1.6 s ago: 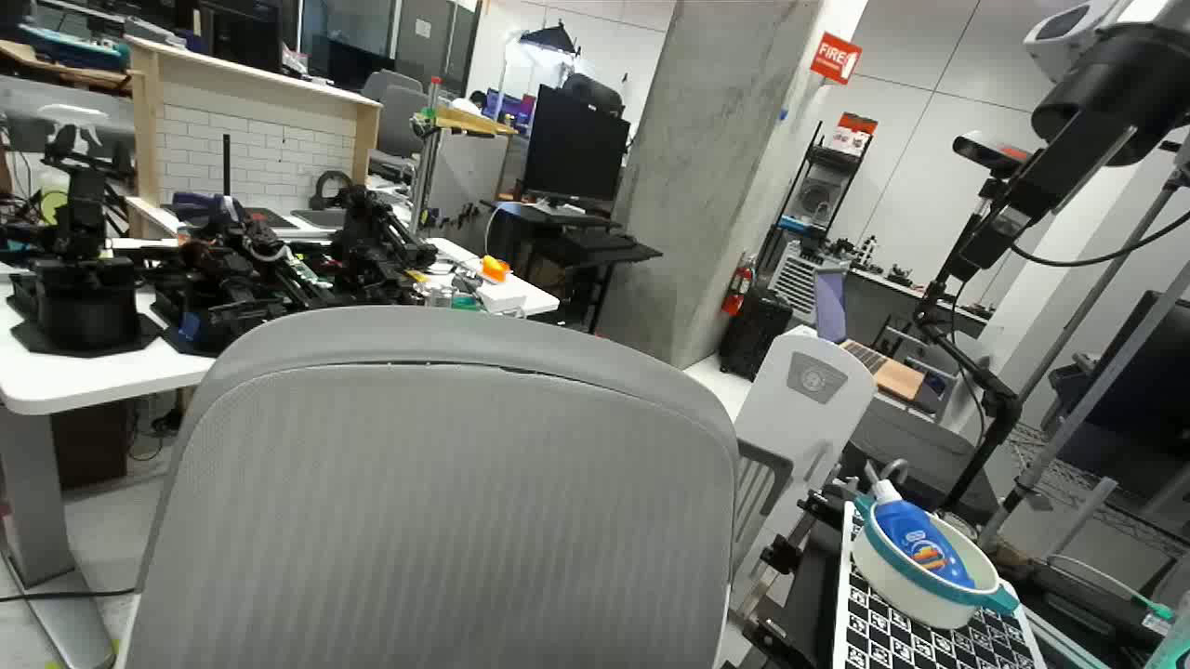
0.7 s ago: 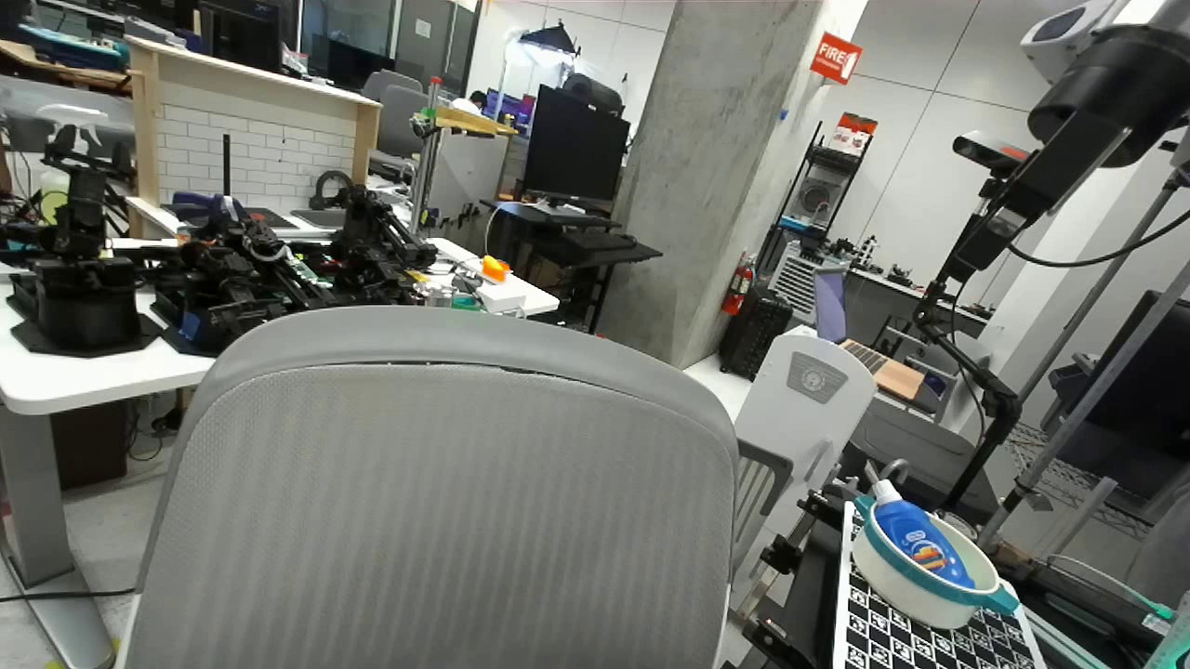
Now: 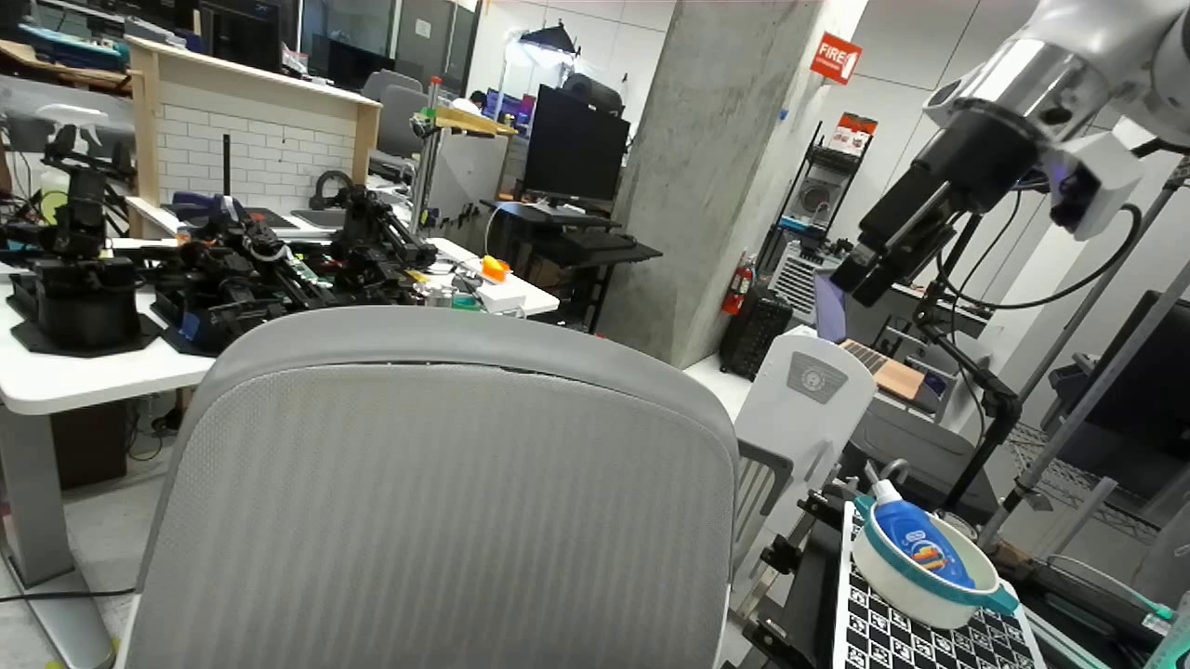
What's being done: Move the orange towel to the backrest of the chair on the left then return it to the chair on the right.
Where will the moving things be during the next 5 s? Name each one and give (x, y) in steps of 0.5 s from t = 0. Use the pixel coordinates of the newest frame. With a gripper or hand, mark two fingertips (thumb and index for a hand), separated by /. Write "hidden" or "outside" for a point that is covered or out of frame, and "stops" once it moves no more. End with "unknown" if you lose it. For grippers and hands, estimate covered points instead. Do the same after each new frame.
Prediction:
orange towel: hidden hidden hidden hidden hidden hidden hidden hidden (684, 252) (668, 191) (616, 199)
gripper: (860, 301)/(840, 288) (795, 340)/(753, 319) (757, 373)/(705, 351) (728, 389)/(674, 367) (707, 407)/(652, 387) (679, 408)/(646, 397) (662, 394)/(659, 392) (675, 311)/(673, 310) (727, 165)/(725, 163) (716, 100)/(715, 97) (651, 94)/(649, 91)

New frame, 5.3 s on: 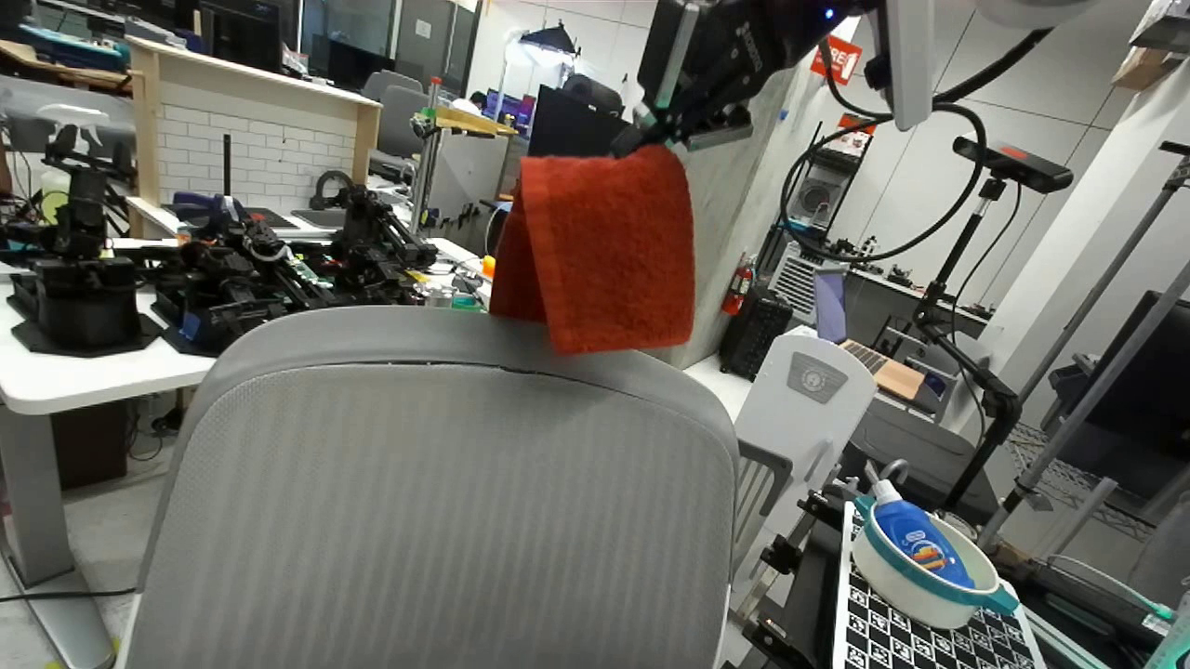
orange towel: (593, 256) (590, 340) (563, 392) (534, 441) (521, 465) (521, 465) (521, 465) (521, 465) (519, 466) (506, 475) (491, 476)
human hand: outside outside outside outside outside outside (1186, 394)/(1184, 426) outside outside outside (1179, 448)/(1186, 472)
gripper: (622, 161)/(620, 159) (606, 246)/(603, 244) (608, 261)/(592, 253) (646, 234)/(601, 203) (706, 224)/(659, 179) (731, 232)/(684, 181) (697, 248)/(644, 202) (626, 263)/(562, 220) (572, 349)/(490, 324) (545, 371)/(487, 360) (517, 356)/(509, 355)

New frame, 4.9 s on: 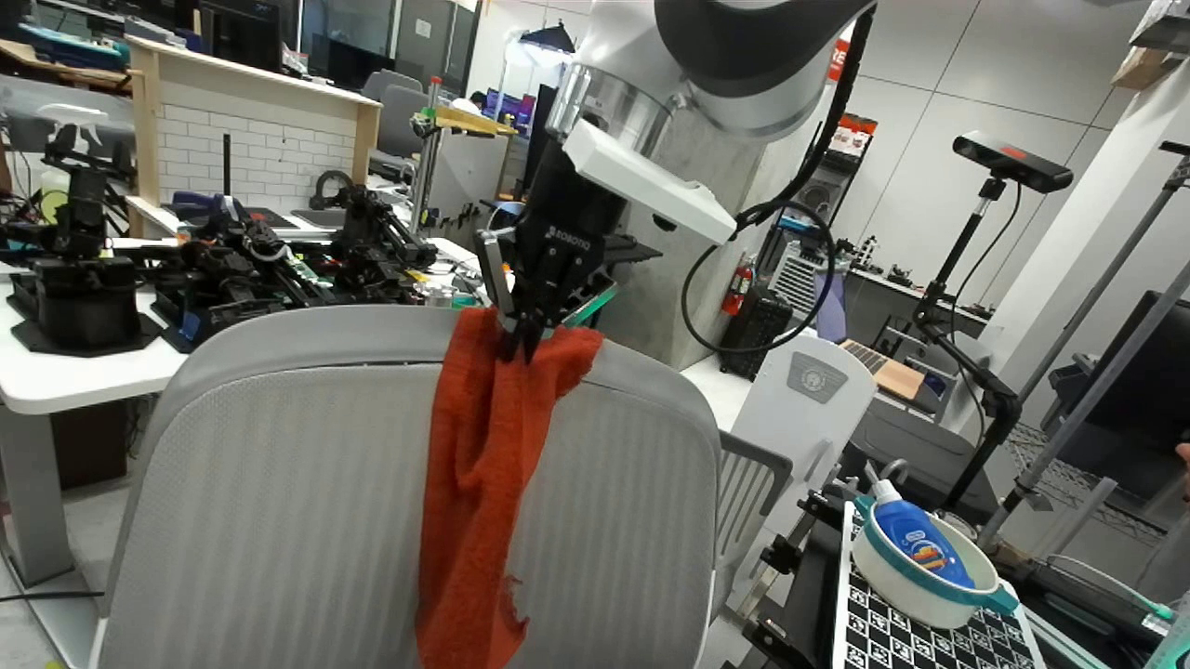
orange towel: (491, 479) (494, 445) (568, 281) (662, 191) (659, 194) (607, 215) (562, 212) (545, 274) (585, 326) (637, 360) (671, 365)
human hand: (1179, 448)/(1186, 472) outside outside (1174, 310)/(1177, 336) (1161, 333)/(1173, 359) (1154, 337)/(1172, 367) (1178, 381)/(1178, 409) outside outside (1184, 394)/(1177, 409) (1175, 389)/(1175, 411)
gripper: (521, 359)/(506, 356) (522, 318)/(518, 317) (615, 171)/(612, 169) (702, 116)/(700, 114) (697, 123)/(695, 120) (635, 132)/(633, 130) (585, 116)/(582, 114) (558, 201)/(555, 199) (592, 257)/(589, 255) (681, 324)/(678, 322) (715, 298)/(713, 297)

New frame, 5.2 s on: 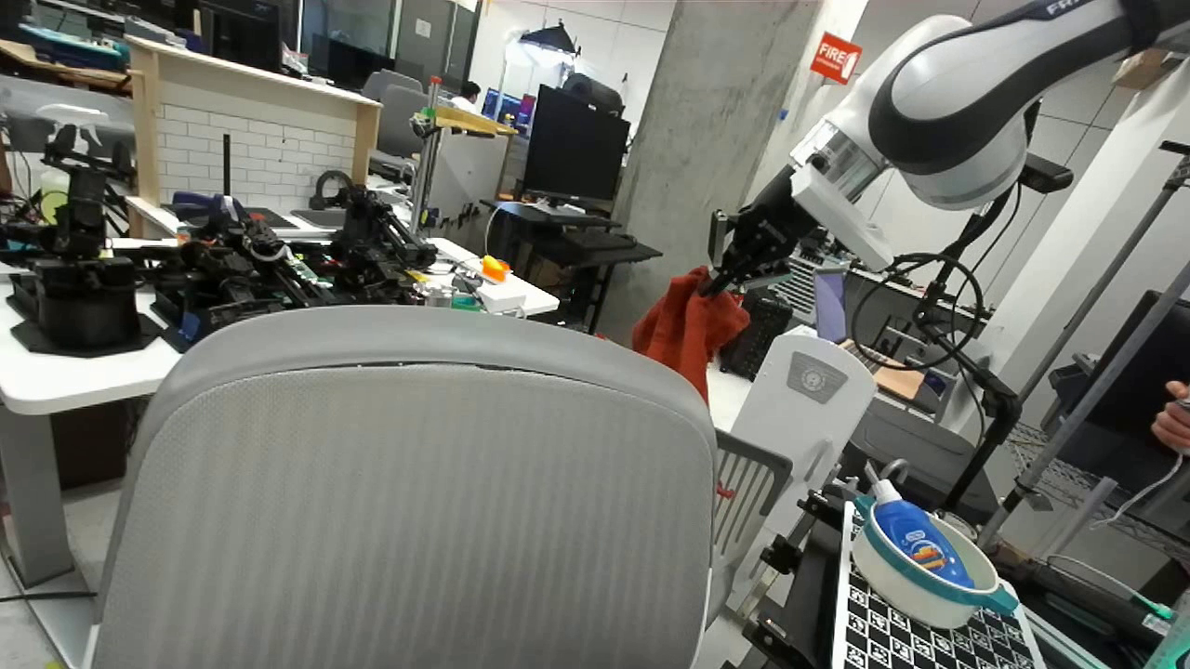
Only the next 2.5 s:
orange towel: (681, 362) (640, 359) (605, 342) (595, 337) (597, 343) (597, 374)
human hand: (1170, 387)/(1173, 413) (1180, 394)/(1177, 420) (1179, 392)/(1175, 418) (1185, 392)/(1181, 418) (1186, 420)/(1181, 435) outside
gripper: (704, 297)/(702, 296) (658, 297)/(655, 296) (614, 284)/(612, 282) (604, 274)/(602, 272) (612, 279)/(610, 278) (639, 303)/(620, 292)

